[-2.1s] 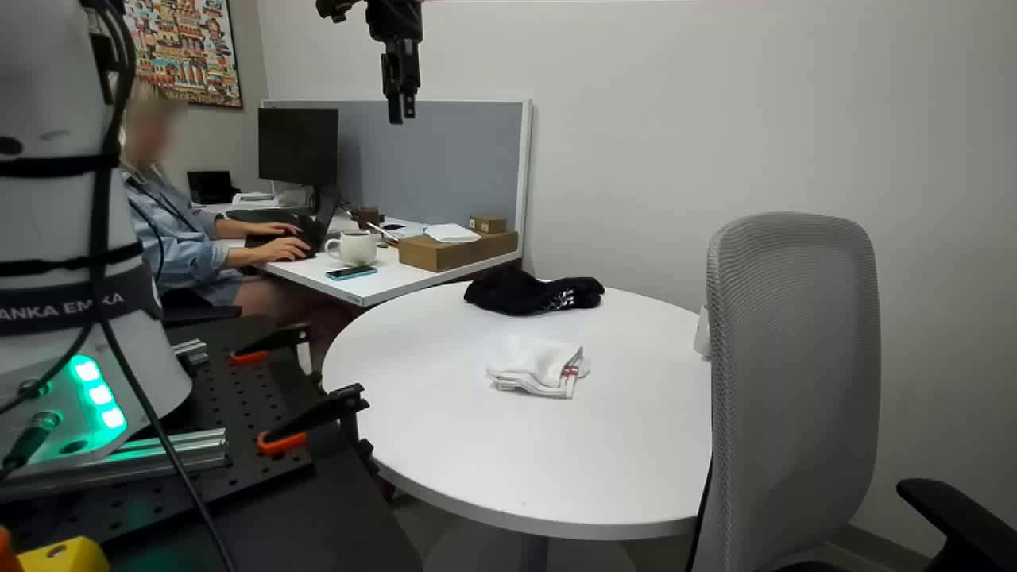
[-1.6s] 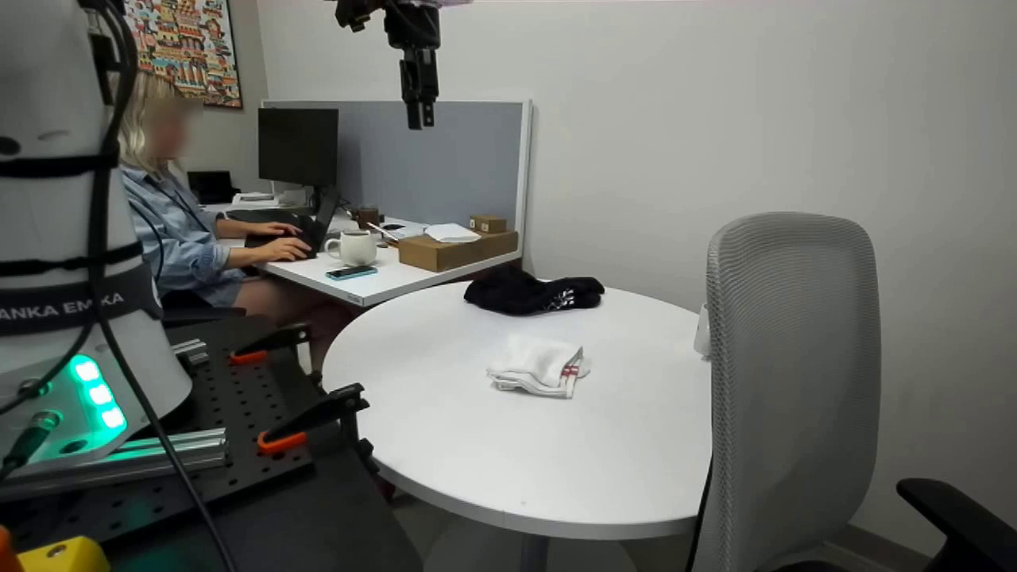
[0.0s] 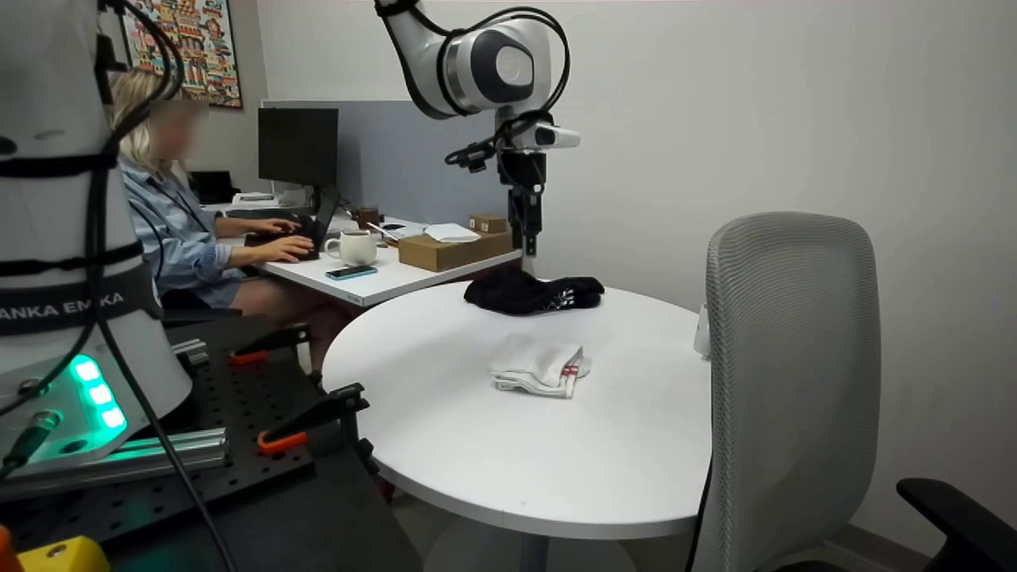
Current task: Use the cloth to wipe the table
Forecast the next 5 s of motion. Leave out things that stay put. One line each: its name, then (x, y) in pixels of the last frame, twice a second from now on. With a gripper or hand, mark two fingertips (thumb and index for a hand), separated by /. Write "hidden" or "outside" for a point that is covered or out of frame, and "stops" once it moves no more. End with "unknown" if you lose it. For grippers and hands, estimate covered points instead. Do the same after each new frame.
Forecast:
white cloth with red stripes: (539, 367) (539, 367) (539, 367) (539, 367) (539, 367) (538, 367) (536, 365) (514, 357) (493, 349) (471, 344) (446, 377)
hand on the right: (296, 246)/(313, 243) (280, 237)/(298, 234) (264, 245)/(280, 246) (277, 241)/(291, 240) (296, 246)/(312, 245) stops
gripper: (532, 259)/(520, 250) (525, 286)/(514, 274) (539, 295)/(526, 284) (543, 311)/(534, 297) (543, 337)/(535, 321) (537, 360)/(531, 344) (533, 364)/(530, 357) (522, 355)/(521, 354) (486, 336)/(485, 335) (468, 344)/(467, 343) (440, 373)/(440, 372)

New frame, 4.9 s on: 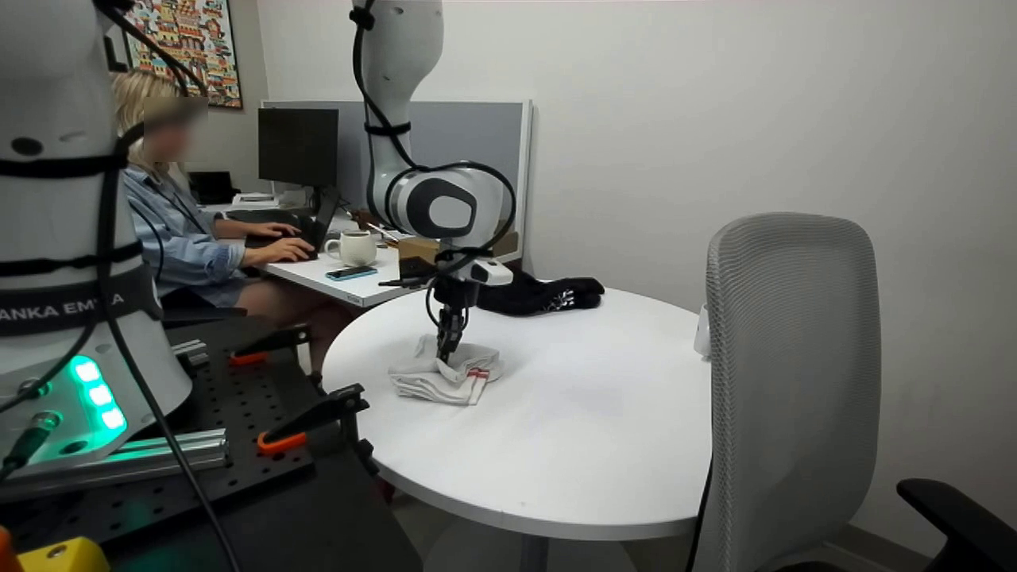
white cloth with red stripes: (445, 372) (456, 403) (484, 374) (512, 346) (527, 339) (573, 366) (562, 369) (498, 345) (497, 343) (550, 407) (550, 420)
hand on the right: (299, 248)/(315, 249) (298, 248)/(314, 247) (291, 243)/(307, 240) (283, 238)/(300, 233) (281, 238)/(299, 235) (280, 237)/(297, 234) (280, 237)/(297, 234) (280, 238)/(296, 237) (280, 238)/(296, 237) (278, 238)/(294, 239) (286, 240)/(303, 239)
gripper: (443, 369)/(442, 368) (458, 400)/(458, 398) (516, 385)/(515, 383) (515, 336)/(515, 335) (519, 334)/(518, 333) (567, 360)/(567, 359) (573, 372)/(572, 370) (493, 343)/(492, 342) (493, 342)/(492, 341) (551, 396)/(550, 394) (550, 413)/(549, 411)

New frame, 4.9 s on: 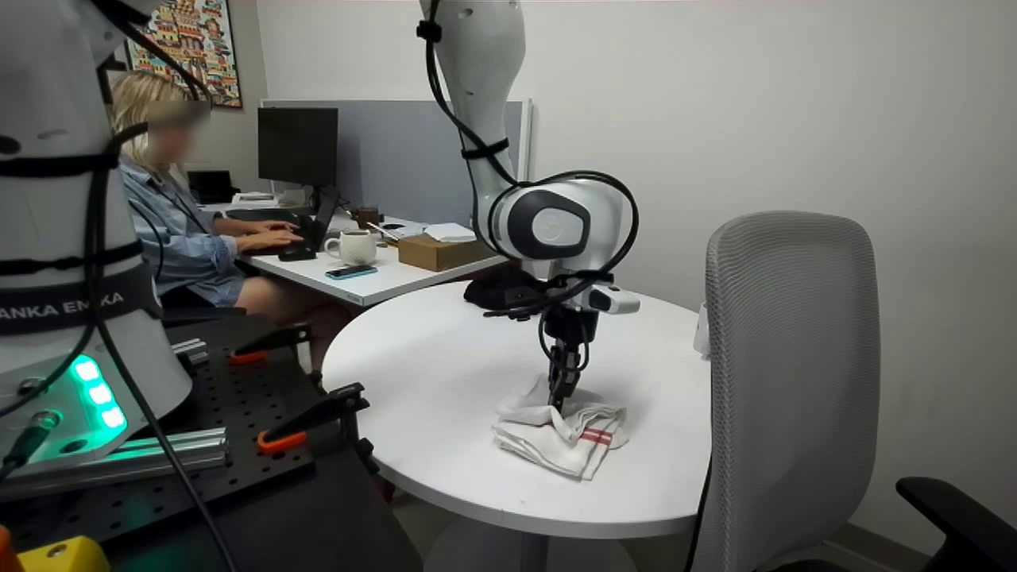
white cloth with red stripes: (559, 431) (490, 358) (454, 340) (487, 400) (499, 472) (473, 385) (490, 349) (543, 358) (550, 384) (486, 358) (512, 352)
gripper: (556, 419)/(555, 417) (484, 353)/(484, 352) (450, 338)/(450, 337) (486, 391)/(485, 389) (499, 451)/(499, 449) (466, 371)/(465, 370) (480, 341)/(479, 341) (537, 354)/(537, 353) (546, 378)/(546, 377) (481, 356)/(480, 355) (500, 344)/(499, 343)

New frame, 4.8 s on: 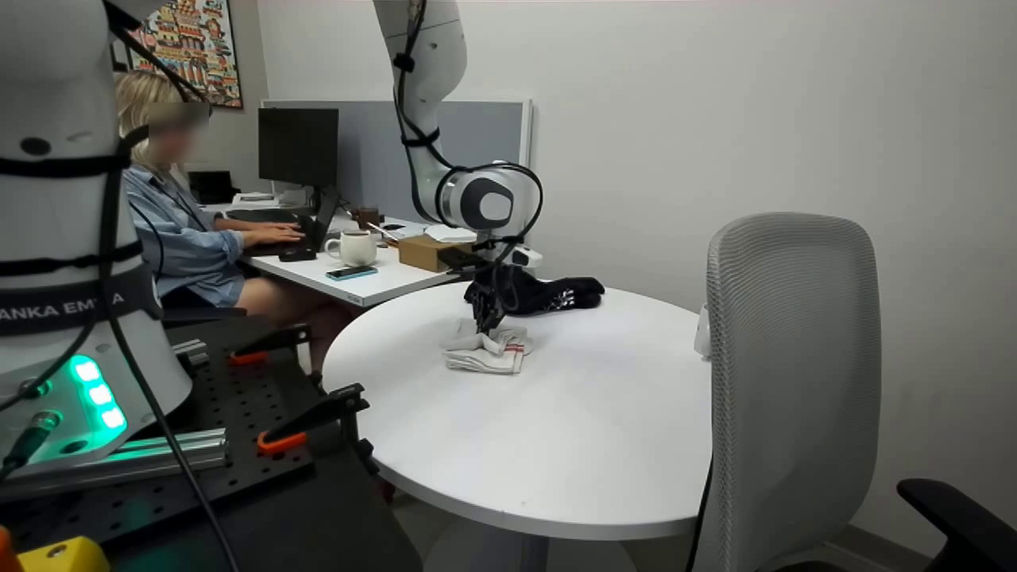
white cloth with red stripes: (486, 346) (552, 360) (582, 389) (515, 352) (526, 337) (556, 369) (570, 397) (505, 385) (488, 378) stops
gripper: (483, 345)/(482, 344) (544, 355)/(543, 354) (576, 384)/(575, 383) (506, 349)/(505, 348) (520, 335)/(519, 335) (577, 360)/(576, 359) (567, 388)/(566, 387) (488, 373)/(487, 372) (490, 359)/(483, 353) (520, 287)/(502, 277) (494, 227)/(475, 221)

